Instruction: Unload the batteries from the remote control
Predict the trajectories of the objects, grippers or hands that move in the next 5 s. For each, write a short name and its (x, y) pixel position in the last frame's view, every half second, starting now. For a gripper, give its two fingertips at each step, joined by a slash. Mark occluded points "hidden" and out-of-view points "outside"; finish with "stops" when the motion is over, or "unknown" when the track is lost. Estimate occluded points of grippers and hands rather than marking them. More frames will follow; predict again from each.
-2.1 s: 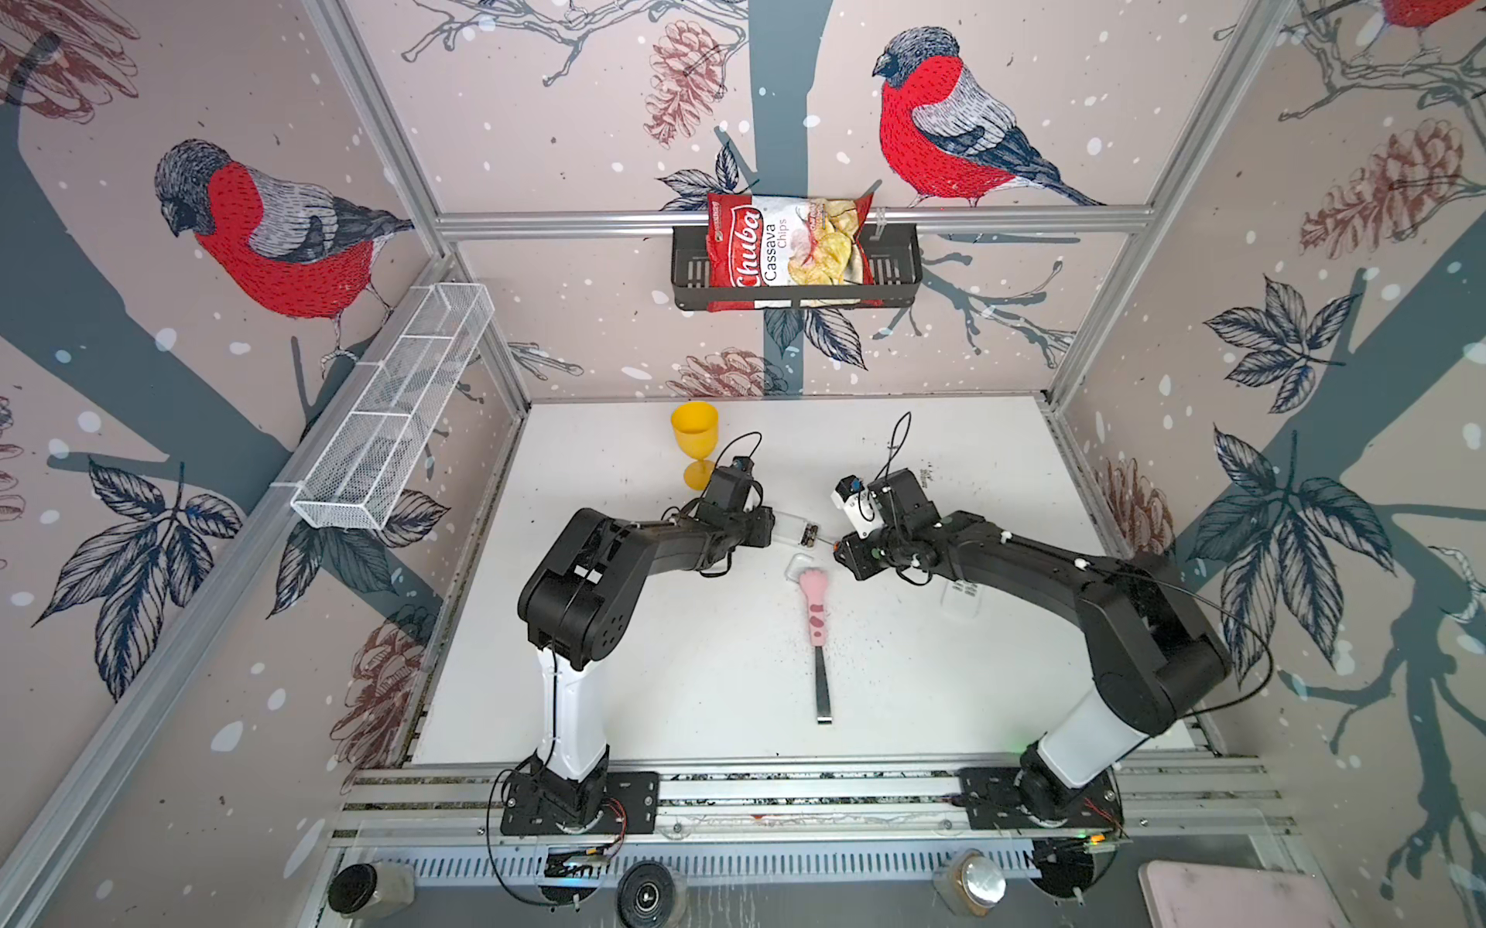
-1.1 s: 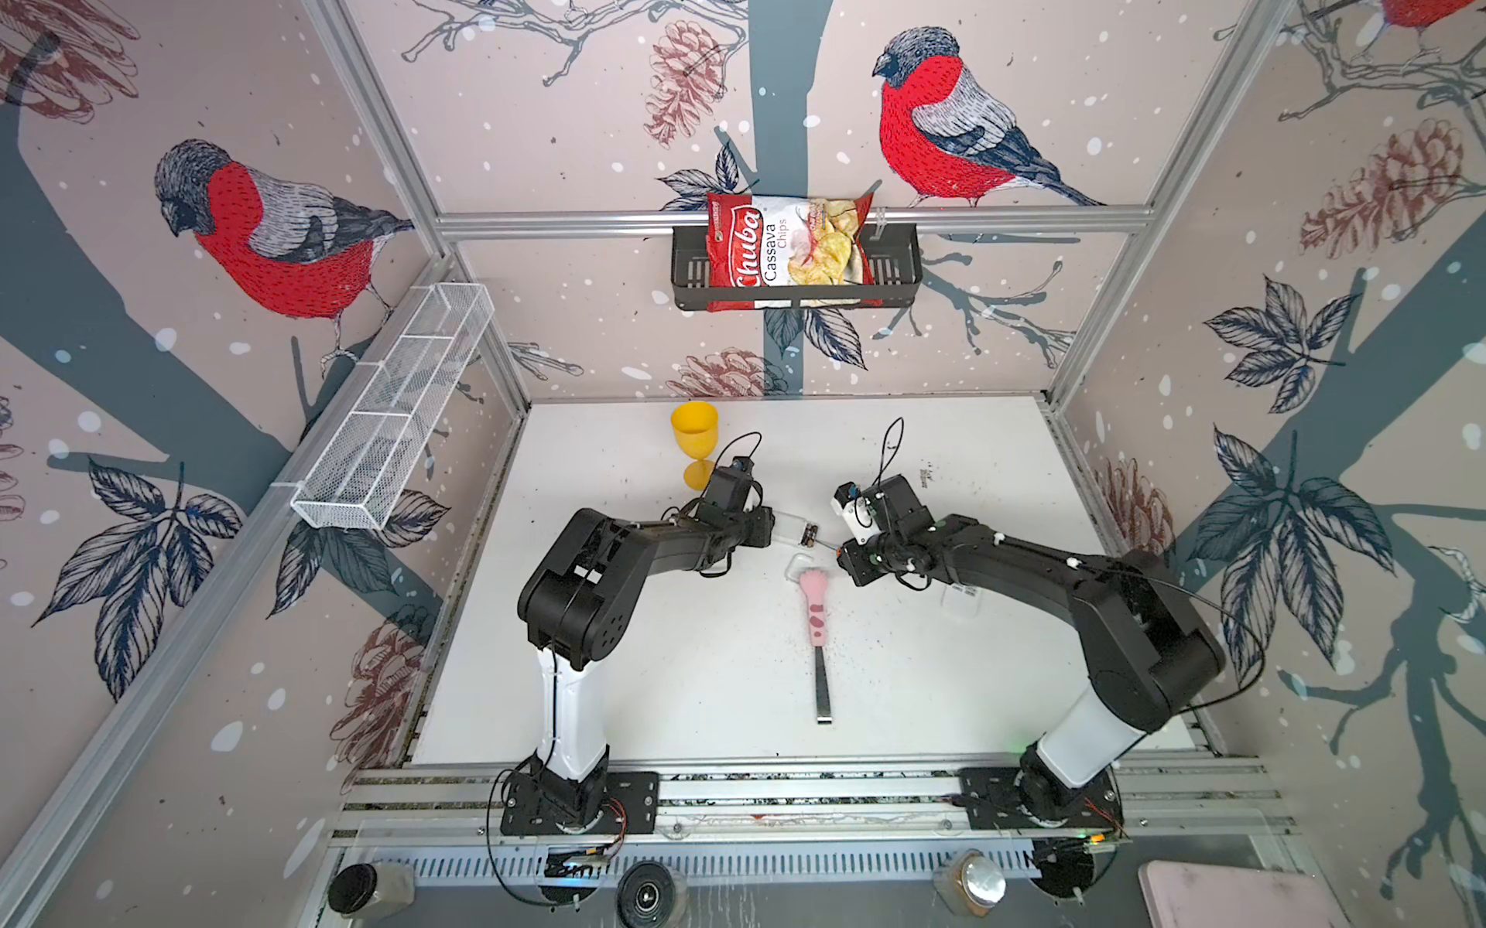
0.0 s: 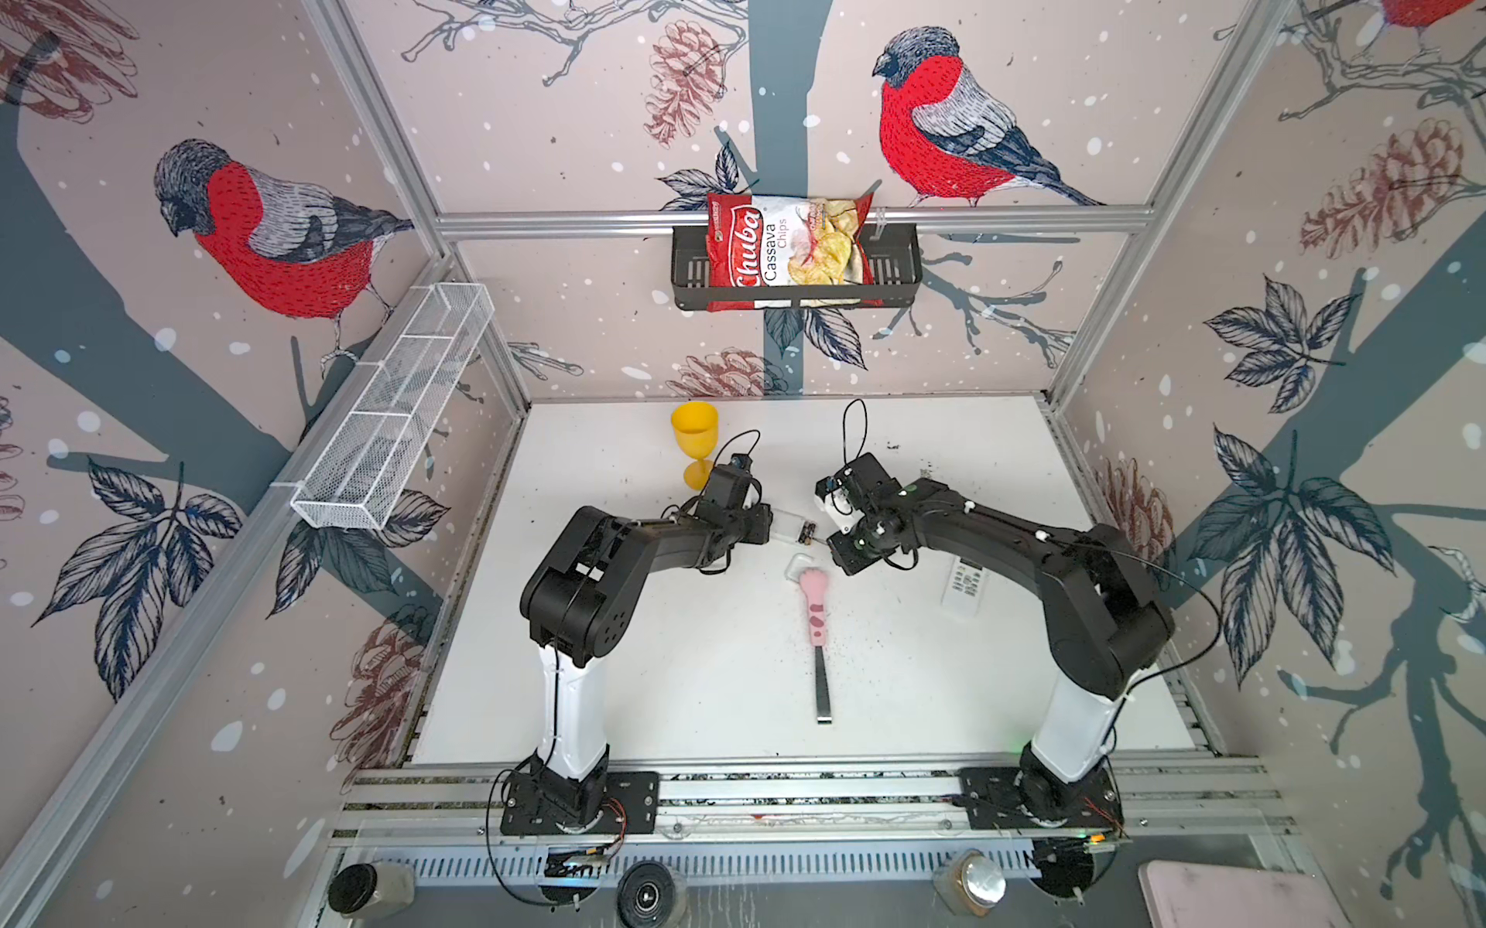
orange-handled screwdriver: (840, 548) (836, 542) (836, 539) (838, 544) (836, 549) (840, 545) (840, 539) (828, 513) (792, 509) (784, 519) (781, 517)
robot's left gripper: (748, 517)/(774, 519) (747, 516)/(773, 519) (745, 517)/(771, 519) (746, 517)/(770, 519) (744, 519)/(770, 521) (743, 523)/(778, 527) (745, 526)/(783, 530) (726, 514)/(765, 512) (737, 500)/(763, 495) (758, 493)/(772, 489) (770, 485)/(771, 484)
robot's right gripper: (833, 563)/(841, 558) (832, 561)/(840, 556) (830, 557)/(838, 552) (834, 564)/(842, 560) (836, 570)/(844, 566) (837, 563)/(846, 559) (833, 555)/(842, 551) (835, 533)/(842, 529) (797, 533)/(802, 526) (776, 536)/(781, 528) (775, 536)/(779, 528)

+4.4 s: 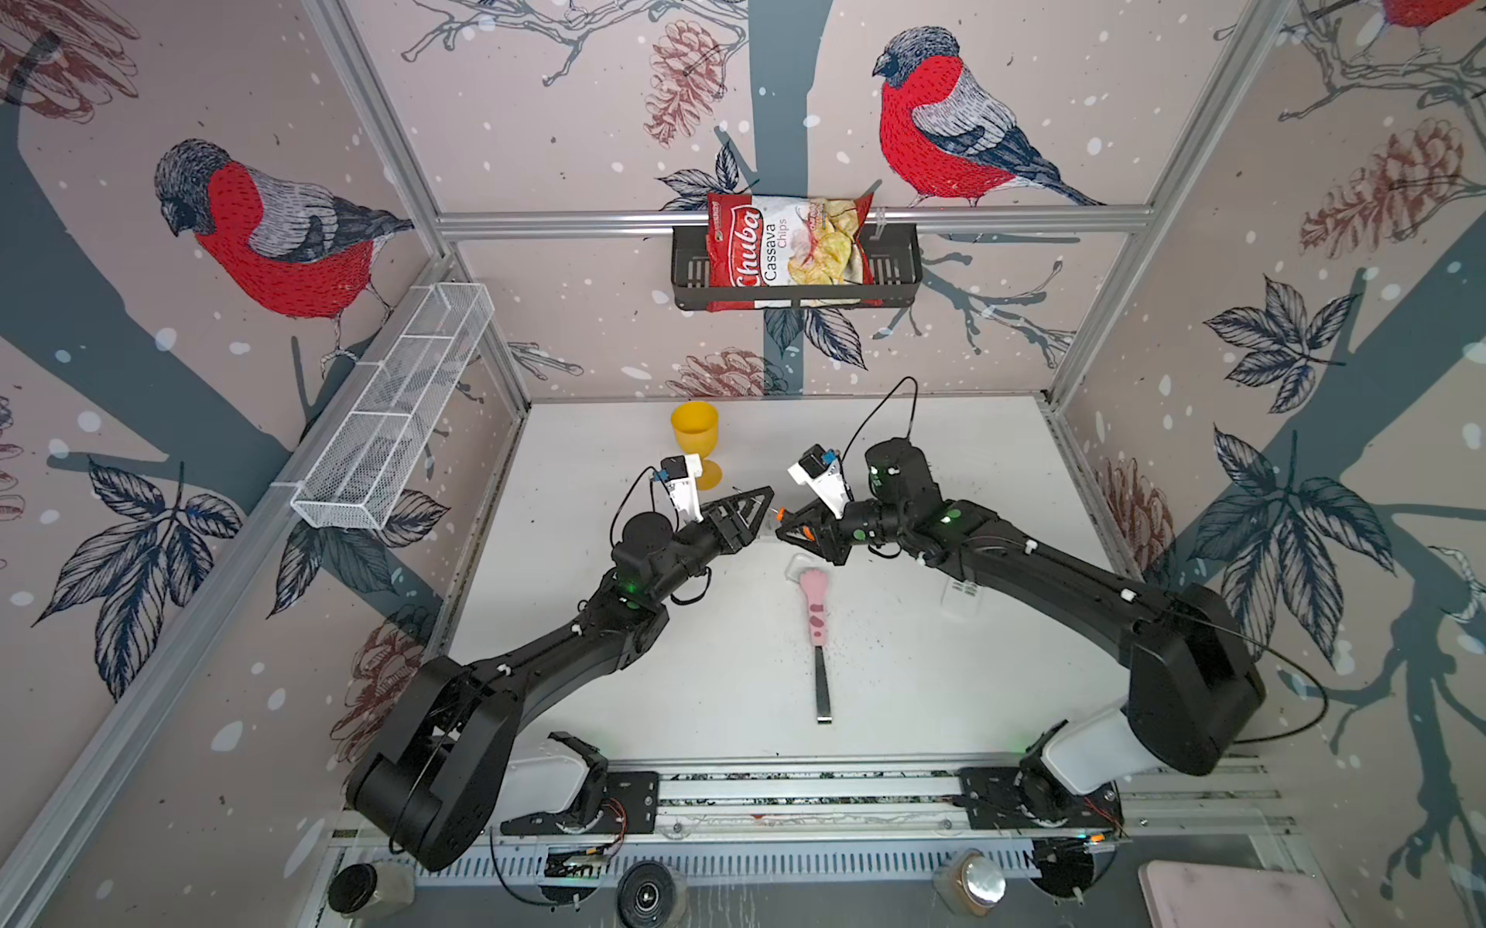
orange-handled screwdriver: (785, 520) (781, 517) (778, 515) (782, 517) (794, 512) (795, 502) (800, 496) (819, 498) (842, 502) (857, 519) (856, 530)
robot's left gripper: (754, 496)/(771, 491) (767, 489)/(771, 487) (771, 485)/(771, 485) (758, 485)/(758, 485) (769, 482)/(769, 482) (766, 471)/(766, 470) (777, 467)/(777, 466) (788, 466)/(788, 466) (787, 494)/(800, 478) (744, 528)/(784, 519) (722, 543)/(763, 532)
robot's right gripper: (778, 534)/(782, 526) (775, 536)/(779, 528) (778, 538)/(787, 521) (799, 531)/(811, 506) (789, 515)/(797, 492) (783, 508)/(792, 487) (786, 502)/(791, 489) (796, 496)/(799, 490) (832, 489)/(837, 485) (855, 525)/(863, 525) (848, 536)/(856, 536)

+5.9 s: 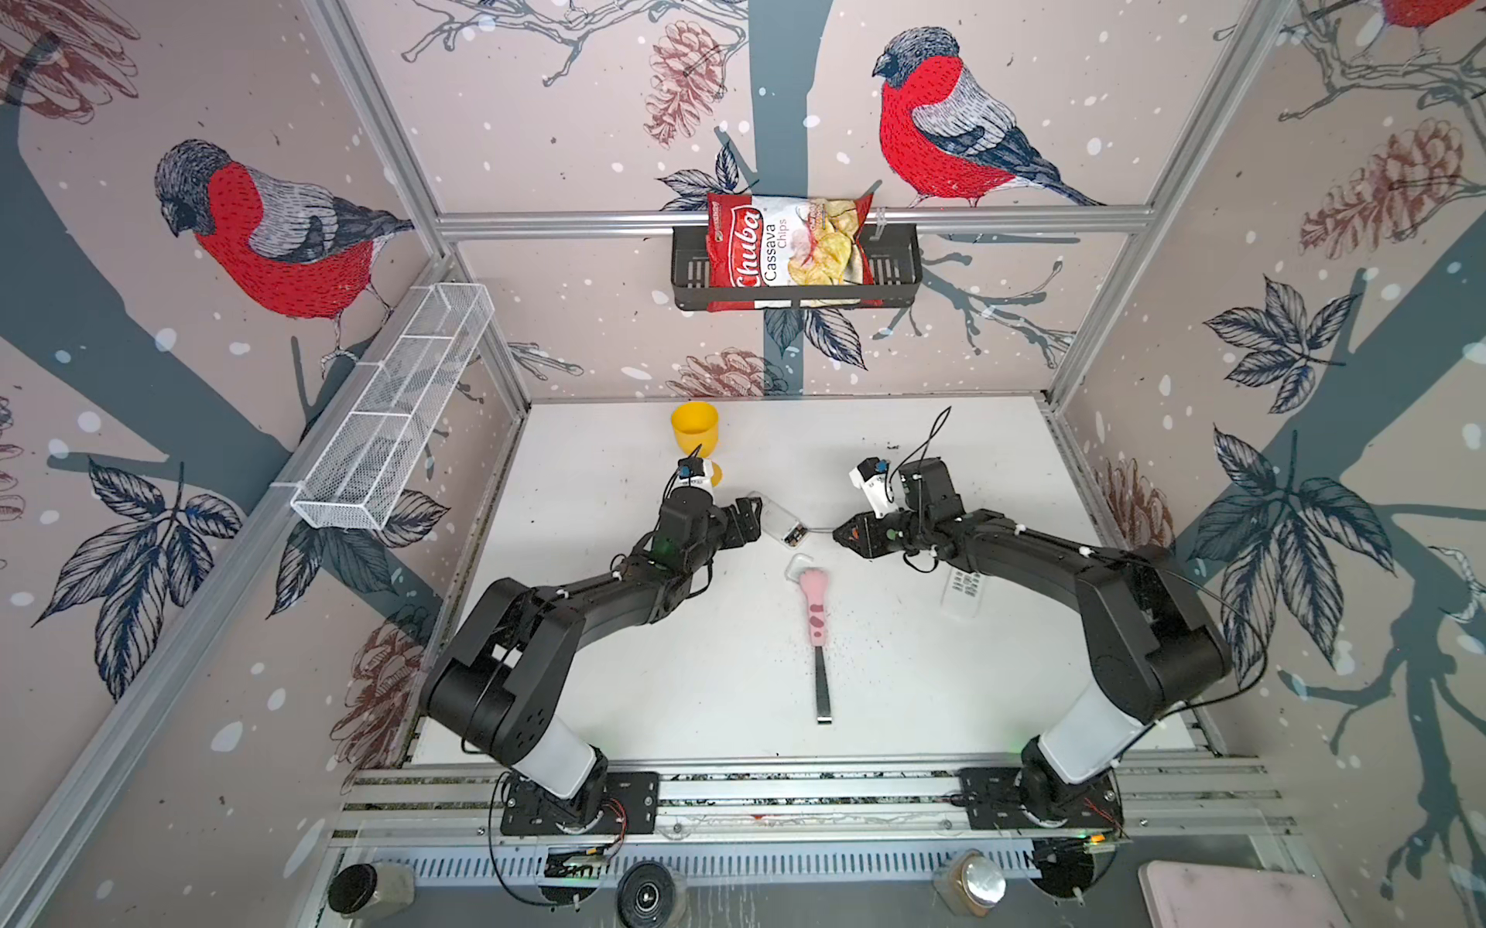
orange-handled screwdriver: (843, 534) (843, 539) (842, 534) (839, 528) (837, 527) (836, 527) (833, 530) (827, 528) (820, 522) (822, 524) (857, 485)
small black battery: (794, 534) (794, 532) (794, 527) (794, 524) (792, 524) (792, 524) (792, 524) (790, 523) (787, 522) (762, 554) (752, 568)
small black battery: (799, 538) (799, 536) (799, 532) (798, 529) (797, 529) (796, 529) (796, 529) (795, 525) (792, 517) (789, 496) (824, 464)
robot's right gripper: (834, 535)/(842, 533) (836, 542)/(844, 540) (830, 536)/(838, 534) (830, 529)/(838, 526) (824, 529)/(832, 526) (822, 529)/(830, 526) (819, 533)/(828, 529) (818, 536)/(827, 532) (807, 526)/(816, 522) (808, 534)/(816, 530) (845, 490)/(855, 488)

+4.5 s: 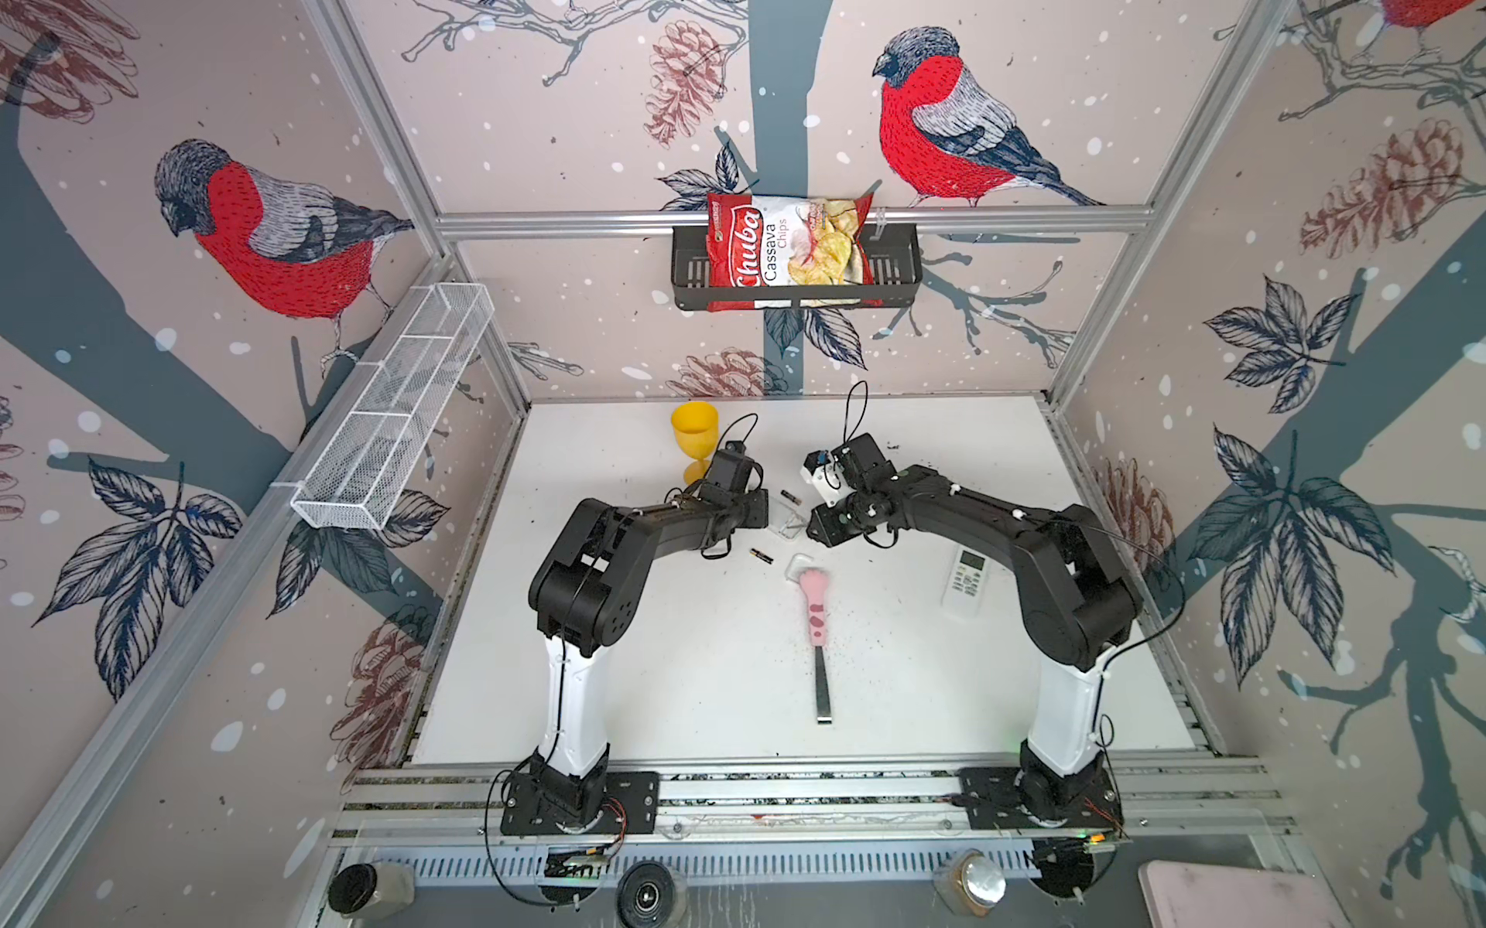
orange-handled screwdriver: (822, 524) (857, 485) (892, 408) (885, 434) (879, 444) (873, 459) (883, 480) (901, 503) stops
small black battery: (789, 496) (824, 464) (847, 443) (861, 429) (851, 440) (833, 459) (820, 472) (810, 480) stops
robot's left gripper: (738, 505)/(768, 506) (736, 508)/(773, 509) (737, 506)/(785, 509) (730, 510)/(779, 512) (729, 510)/(778, 511) (721, 519)/(770, 520) (718, 516)/(768, 516) (732, 508)/(783, 513) (734, 516)/(785, 521) (731, 515)/(783, 521) (834, 506)/(884, 528)
robot's right gripper: (808, 534)/(816, 530) (845, 490)/(855, 488) (878, 406)/(886, 408) (872, 436)/(880, 438) (874, 445)/(882, 446) (863, 463)/(872, 464) (868, 480)/(877, 480) (892, 508)/(902, 509) (897, 511)/(918, 512) (891, 510)/(929, 510) (968, 514)/(1015, 539)

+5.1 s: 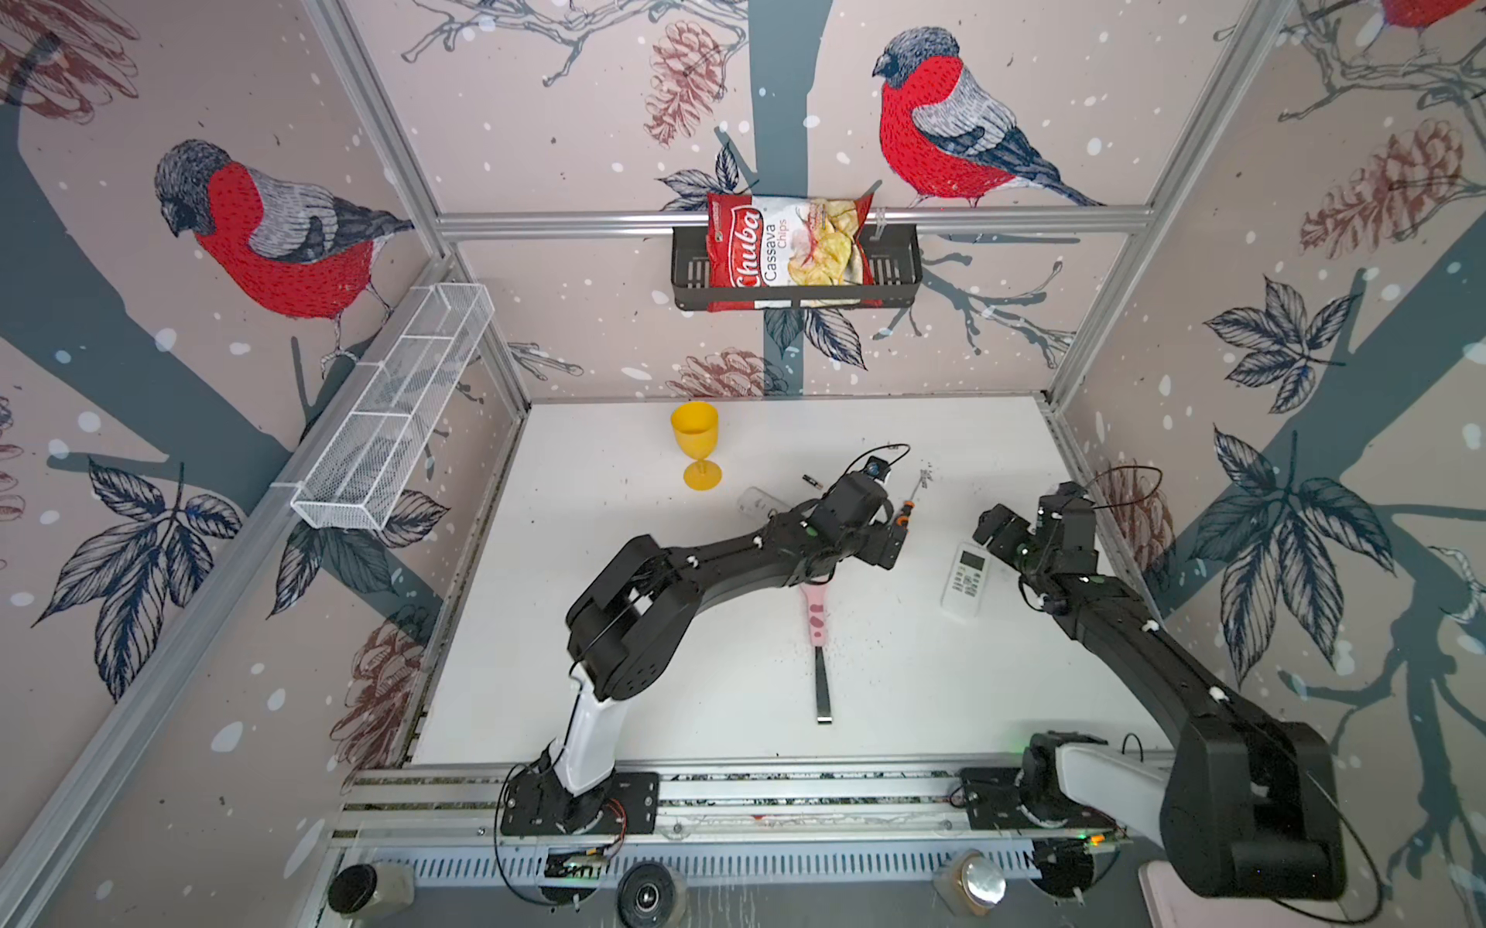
white remote with display and buttons: (964, 580) (964, 580) (956, 582) (922, 589) (913, 589) stops
robot's left gripper: (852, 511)/(902, 535) (872, 529)/(922, 550) (833, 519)/(885, 535) (808, 524)/(860, 538) (834, 535)/(884, 550) (838, 551)/(888, 562) (849, 542)/(895, 553) (878, 556)/(923, 566) (887, 564)/(932, 572) (887, 562)/(921, 569) (882, 562)/(919, 570)
robot's right gripper: (983, 517)/(1028, 546) (972, 546)/(1000, 573) (952, 558)/(983, 584) (904, 558)/(934, 575) (924, 551)/(954, 570) (907, 579)/(936, 594) (898, 577)/(927, 590) (966, 543)/(999, 570) stops

